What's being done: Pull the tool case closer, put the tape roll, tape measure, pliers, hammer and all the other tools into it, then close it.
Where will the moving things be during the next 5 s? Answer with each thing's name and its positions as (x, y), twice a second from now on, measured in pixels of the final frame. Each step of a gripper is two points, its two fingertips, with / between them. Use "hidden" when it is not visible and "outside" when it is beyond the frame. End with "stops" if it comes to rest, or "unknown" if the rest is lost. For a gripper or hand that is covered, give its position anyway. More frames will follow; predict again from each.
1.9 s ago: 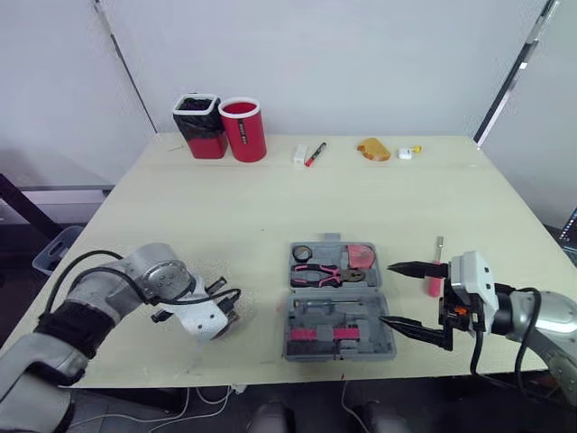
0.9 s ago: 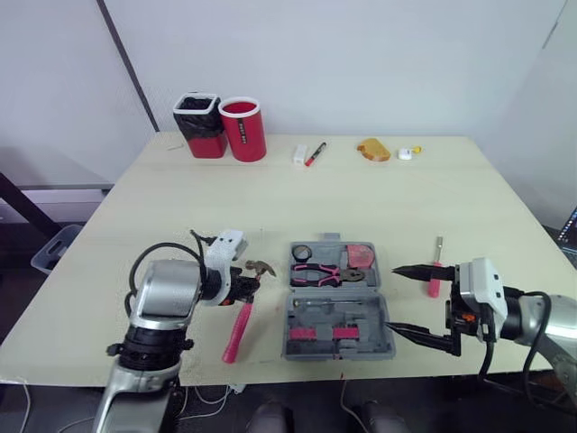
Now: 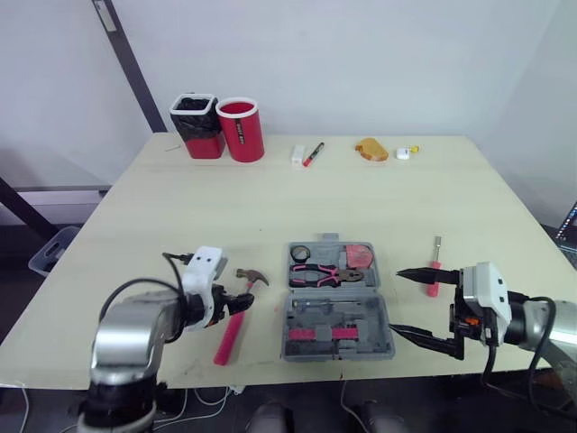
pink-handled hammer: (236, 316) (238, 314) (238, 314) (243, 314) (237, 295) (275, 296) (328, 307) (335, 310) (340, 314) (342, 319) (343, 320)
left gripper: (253, 296)/(251, 302) (254, 285)/(265, 292) (251, 279)/(270, 287) (252, 282)/(258, 285) (266, 264)/(269, 269) (314, 278)/(314, 283) (365, 300)/(366, 306) (371, 309)/(371, 315) (377, 313)/(376, 319) (380, 319)/(380, 326) (382, 308)/(380, 314)
right gripper: (396, 273)/(389, 326) (397, 270)/(392, 322) (399, 267)/(394, 320) (398, 265)/(392, 318) (403, 266)/(395, 318) (433, 278)/(423, 330) (455, 289)/(443, 339) (459, 290)/(447, 340) (464, 294)/(451, 344) stops

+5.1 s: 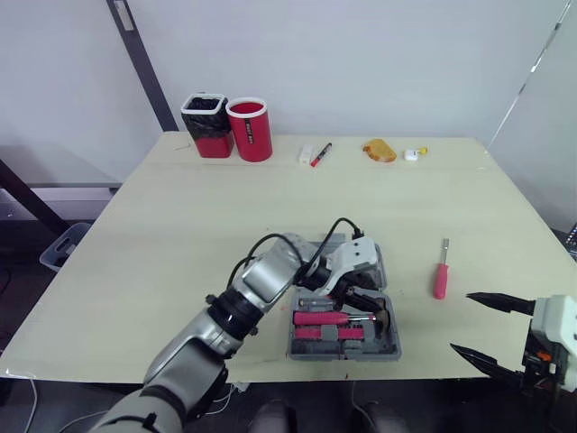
pink-handled screwdriver: (437, 270) (437, 270) (437, 270) (437, 270) (437, 270) (437, 270) (436, 269) (431, 270) (423, 283) (416, 296) (410, 307)
left gripper: (382, 305)/(380, 310) (362, 299)/(361, 304) (341, 294)/(341, 299) (306, 292)/(310, 300) (250, 296)/(264, 311) (217, 288)/(238, 312) (271, 243)/(286, 278) (281, 245)/(288, 286) (263, 261)/(268, 303) (246, 277)/(248, 321) (233, 290)/(234, 335)
right gripper: (466, 295)/(450, 344) (457, 291)/(439, 336) (449, 287)/(428, 328) (456, 286)/(431, 323) (486, 291)/(457, 320) (495, 287)/(472, 310) (430, 259)/(452, 274) (420, 270)/(439, 273) (415, 285)/(431, 287) (410, 300)/(422, 300) (406, 311)/(417, 311)

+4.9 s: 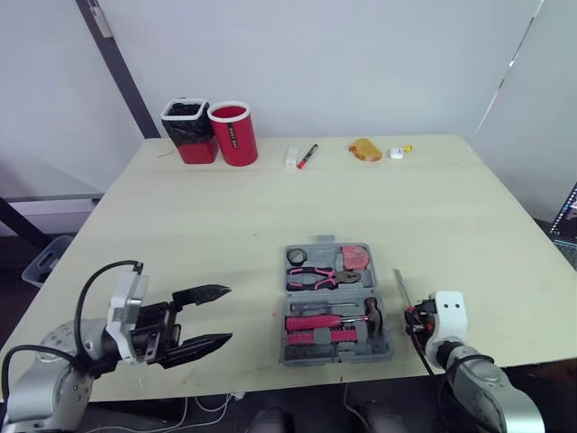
pink-handled screwdriver: (409, 306) (413, 312) (416, 318) (427, 319) (444, 312) (443, 310) (433, 318) (427, 317) (425, 316) (425, 316) (391, 309)
left gripper: (232, 290)/(233, 335) (237, 291)/(238, 337) (242, 293)/(243, 340) (244, 291)/(246, 339) (247, 284)/(252, 332) (257, 279)/(261, 325) (268, 271)/(272, 321) (277, 261)/(280, 312) (268, 268)/(267, 321) (256, 278)/(252, 332) (248, 276)/(245, 328)
right gripper: (407, 312)/(416, 310) (401, 306)/(422, 315) (396, 300)/(428, 320) (411, 303)/(436, 319) (435, 306)/(442, 313) (430, 299)/(437, 302) (415, 300)/(436, 298) (406, 301)/(436, 302) (403, 304)/(434, 307) (413, 311)/(430, 311) (389, 306)/(393, 311)

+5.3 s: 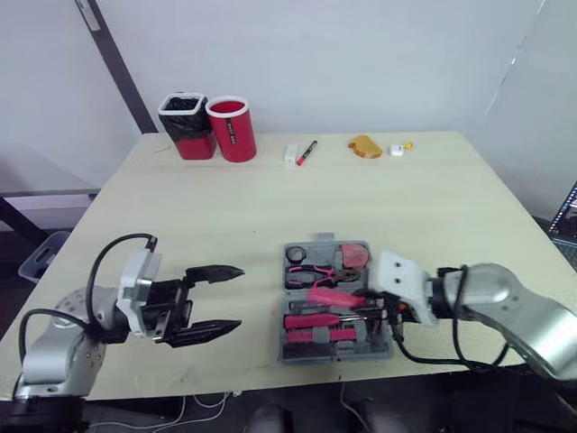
pink-handled screwdriver: (357, 302) (343, 326) (335, 352) stops
left gripper: (244, 272)/(242, 322) (232, 282)/(226, 334) (234, 287)/(227, 338) (235, 285)/(228, 336) (236, 283)/(230, 335) (237, 281)/(231, 333) (240, 285)/(233, 336) (243, 287)/(240, 336) (227, 290)/(237, 326) (206, 296)/(227, 318) (210, 286)/(231, 310)
right gripper: (358, 296)/(358, 308) (334, 321)/(334, 331) (328, 345)/(329, 355) (326, 339)/(327, 353) (325, 332)/(325, 350) (323, 326)/(323, 347) (323, 336)/(324, 349) (324, 344)/(325, 349) (384, 329)/(376, 344) (458, 311)/(438, 339) (464, 301)/(441, 325)

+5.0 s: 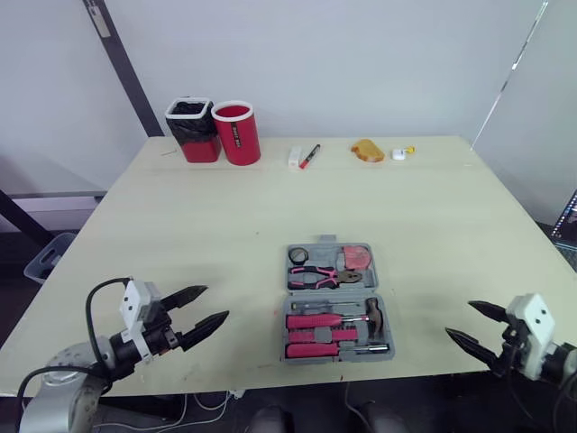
pink-handled hammer: (337, 319) (337, 319) (337, 319) (337, 319) (337, 323) (337, 329) (336, 334) stops
pink-handled screwdriver: (335, 349) (335, 349) (335, 349) (335, 349) (335, 353) (335, 360) (335, 366) stops
grey tool case: (338, 301) (338, 301) (338, 301) (338, 301) (337, 304) (336, 311) (335, 316) stops
pink and black pliers: (328, 276) (328, 276) (328, 276) (328, 276) (327, 279) (326, 284) (325, 289) stops
black tape roll: (301, 254) (301, 254) (301, 254) (301, 254) (300, 257) (298, 261) stops
left gripper: (207, 287)/(229, 311) (246, 280)/(253, 287) (265, 285)/(268, 289) (283, 290)/(283, 294) (291, 295)/(290, 299) (290, 301)/(289, 305) (289, 306)/(288, 309) (290, 306)/(289, 310) (240, 303)/(247, 321) (232, 292)/(241, 316) (265, 300)/(269, 316)
right gripper: (468, 302)/(444, 327) (408, 279)/(398, 297) (392, 282)/(387, 294) (380, 287)/(379, 293) (374, 291)/(375, 295) (374, 296)/(376, 300) (374, 300)/(376, 304) (375, 301)/(377, 305) (424, 293)/(419, 317) (442, 289)/(433, 318) (412, 286)/(406, 303)

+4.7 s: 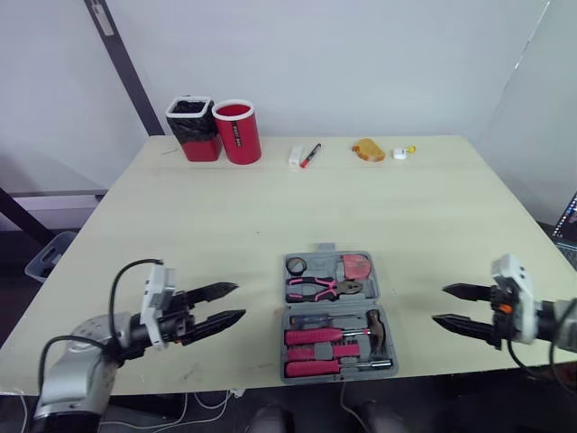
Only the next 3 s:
grey tool case: (335, 316) (335, 316) (335, 316) (334, 315) (328, 312) (331, 343) (335, 344)
black tape roll: (297, 265) (297, 265) (297, 265) (293, 264) (284, 261) hidden hidden
left gripper: (238, 286)/(246, 310) (288, 313)/(290, 321) (301, 326)/(300, 330) (302, 332)/(301, 336) (298, 335)/(298, 339) (219, 322)/(220, 326) (261, 289)/(263, 297)
right gripper: (442, 289)/(432, 317) (386, 284)/(384, 292) (364, 280)/(364, 284) (354, 276)/(355, 279) (352, 267)/(353, 271) (368, 283)/(366, 298) (377, 273)/(366, 314)

